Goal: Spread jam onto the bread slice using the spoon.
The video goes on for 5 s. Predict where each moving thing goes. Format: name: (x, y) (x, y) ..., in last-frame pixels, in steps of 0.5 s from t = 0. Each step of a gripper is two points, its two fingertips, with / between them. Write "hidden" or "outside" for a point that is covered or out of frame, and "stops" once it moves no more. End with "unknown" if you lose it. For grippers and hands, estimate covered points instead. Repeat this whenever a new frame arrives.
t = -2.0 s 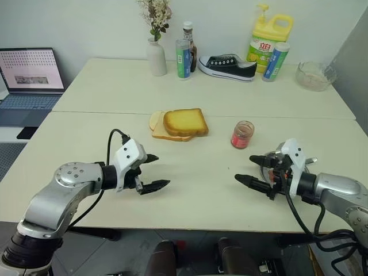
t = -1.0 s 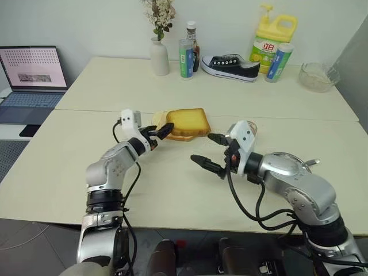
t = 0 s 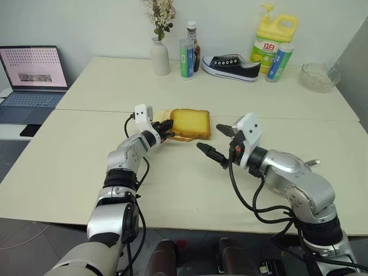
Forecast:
toasted bread slice: (190, 124) (192, 141) (195, 158) (206, 188) (214, 176) (217, 173) stops
left gripper: (173, 121)/(170, 122) (178, 128)/(176, 127) (184, 134)/(182, 132) (203, 161)/(201, 159) (211, 152)/(208, 150) (215, 152)/(213, 150) (215, 146)/(210, 125) (223, 154)/(217, 127) (239, 173)/(232, 144) (239, 177)/(231, 148) (236, 176)/(228, 147)
right gripper: (196, 144)/(216, 126) (216, 159)/(233, 138) (236, 173)/(250, 151) (244, 182)/(256, 160) (243, 182)/(257, 160) (242, 181)/(258, 160) (259, 179)/(278, 163) (286, 171)/(299, 160) (307, 163)/(307, 156) (306, 160)/(301, 149) (303, 158)/(300, 150)

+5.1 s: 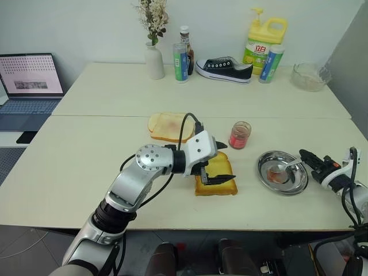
metal spoon: (289, 164) (281, 148) (269, 128) (258, 115) (250, 123) (248, 128) (253, 124) (257, 120) (255, 122) (251, 125) (247, 128)
left gripper: (236, 176)/(228, 147) (231, 168)/(222, 141) (226, 159)/(214, 134) (222, 152)/(209, 129) (224, 152)/(211, 130) (225, 151)/(213, 127) (225, 150)/(212, 126) stops
right gripper: (302, 158)/(300, 151) (292, 137)/(290, 130) (279, 115)/(276, 108) (264, 101)/(262, 94) (249, 113)/(247, 107) (248, 119)/(246, 114) (259, 114)/(257, 108) (270, 109)/(269, 102) (267, 110)/(265, 104) (257, 114)/(255, 109) (247, 118)/(244, 114)

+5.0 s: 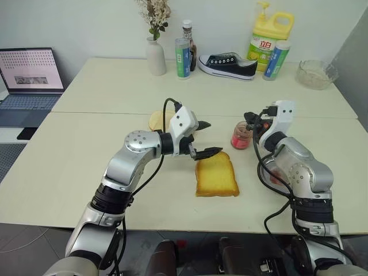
metal spoon: (247, 128) (249, 127) (251, 126) (253, 124) (254, 123) (256, 118) (245, 120) (223, 149) (224, 160) (229, 160) (230, 167)
left gripper: (223, 148)/(211, 125) (223, 149)/(212, 125) (224, 149)/(213, 125) (224, 150)/(214, 125) (224, 150)/(214, 126) (221, 152)/(212, 128) (205, 166)/(199, 139) (195, 188)/(190, 160) (197, 188)/(190, 160) (198, 185)/(191, 158) (198, 184)/(191, 157)
right gripper: (247, 118)/(244, 114) (254, 118)/(252, 113) (261, 117)/(259, 110) (267, 116)/(266, 108) (270, 115)/(269, 107) (275, 111)/(274, 103) (263, 109)/(261, 100) (233, 133)/(231, 127) (232, 143)/(229, 138) (238, 144)/(235, 139) (240, 151)/(237, 146)

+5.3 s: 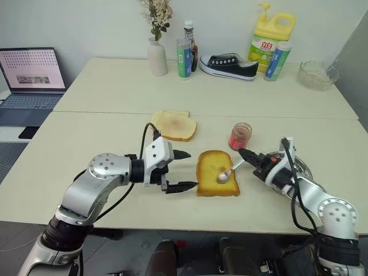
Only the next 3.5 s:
metal spoon: (231, 171) (225, 157) (235, 168) (229, 152) (226, 162) (254, 145) (308, 159) (305, 168)
left gripper: (199, 183)/(191, 156) (199, 183)/(191, 156) (200, 182)/(192, 155) (201, 181)/(193, 154) (201, 181)/(193, 154) (199, 177)/(192, 150) (237, 189)/(236, 159) (247, 192)/(246, 161)
right gripper: (241, 155)/(238, 150) (237, 140)/(235, 135) (245, 153)/(243, 148) (241, 136)/(239, 131) (236, 147)/(233, 143) (270, 131)/(268, 123) (328, 148)/(327, 140) (323, 160)/(321, 152)

